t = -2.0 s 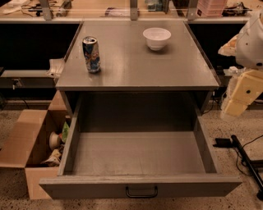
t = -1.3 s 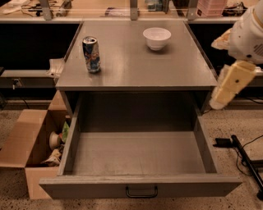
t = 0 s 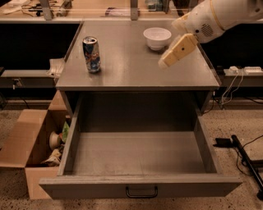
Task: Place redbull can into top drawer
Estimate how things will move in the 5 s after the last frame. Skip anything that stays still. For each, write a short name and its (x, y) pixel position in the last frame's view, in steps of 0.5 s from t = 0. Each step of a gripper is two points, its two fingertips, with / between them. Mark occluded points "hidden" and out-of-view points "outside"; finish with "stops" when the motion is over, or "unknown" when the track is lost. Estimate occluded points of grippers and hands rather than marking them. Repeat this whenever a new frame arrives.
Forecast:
robot gripper: (162, 65)/(173, 24) (141, 57)/(154, 20) (134, 55)/(147, 20) (131, 55)/(144, 21) (127, 55)/(141, 22) (119, 52)/(136, 23) (110, 51)/(128, 24) (102, 51)/(119, 25) (92, 52)/(107, 25) (88, 54)/(101, 27) (85, 57)/(97, 30)

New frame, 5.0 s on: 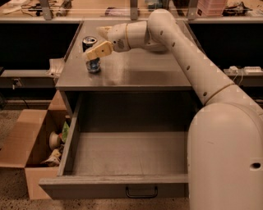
blue and silver Red Bull can: (92, 55) (92, 55) (91, 54) (96, 47) (102, 47) (102, 56) (104, 74) (105, 86) (107, 99) (109, 112) (112, 127)
robot gripper: (85, 57)/(97, 30) (83, 52)/(89, 35) (83, 48)/(87, 36) (88, 42)/(92, 29) (94, 42)/(99, 27) (94, 52)/(98, 36) (95, 73)/(98, 55) (96, 86)/(99, 68) (98, 99)/(99, 81) (100, 113)/(101, 96) (104, 127)/(105, 112)

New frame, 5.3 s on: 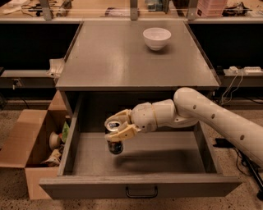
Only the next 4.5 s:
blue and silver Red Bull can: (115, 137) (117, 141) (119, 142) (120, 143) (121, 144) (122, 146) stops
robot gripper: (106, 137)/(107, 122) (109, 141)/(109, 126) (111, 144)/(111, 128) (113, 145)/(113, 130) (113, 146)/(113, 131) (115, 148)/(115, 132) (115, 148)/(116, 132) (115, 148)/(116, 132) (116, 151)/(117, 127) (116, 153)/(118, 122)

